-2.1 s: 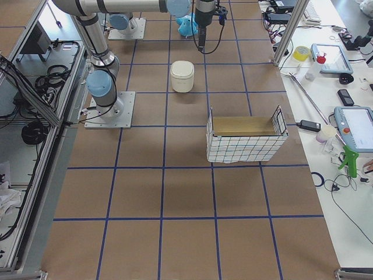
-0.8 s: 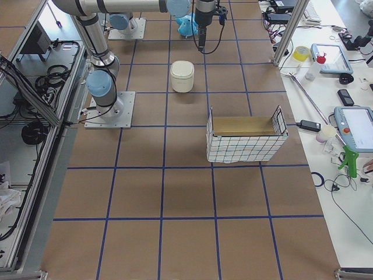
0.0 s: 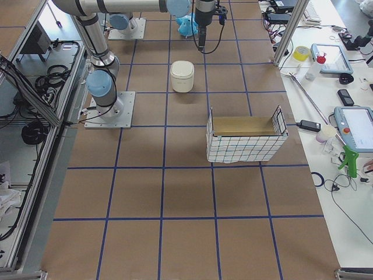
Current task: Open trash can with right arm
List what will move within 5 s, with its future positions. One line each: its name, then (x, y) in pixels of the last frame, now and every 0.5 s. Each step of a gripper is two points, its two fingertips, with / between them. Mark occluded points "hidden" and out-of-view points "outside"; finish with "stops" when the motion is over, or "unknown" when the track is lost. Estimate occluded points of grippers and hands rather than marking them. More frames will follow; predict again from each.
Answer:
robot's right gripper: (200, 38)/(200, 50) (200, 38)/(200, 50) (196, 40)/(195, 51) (188, 54)/(188, 55) (186, 60)/(186, 60) (185, 67)/(184, 67) (181, 70)/(181, 70) (181, 72)/(181, 72) (182, 69)/(182, 69) (184, 59)/(184, 59) (189, 50)/(189, 50)

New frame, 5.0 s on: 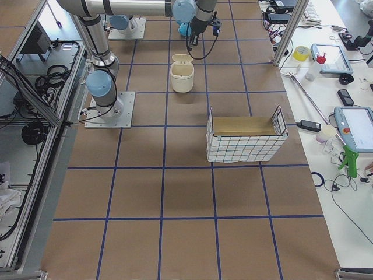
robot's right gripper: (189, 50)/(189, 50) (203, 46)/(203, 54) (210, 43)/(211, 55) (208, 43)/(208, 54) (207, 41)/(207, 52) (205, 40)/(205, 51) stops

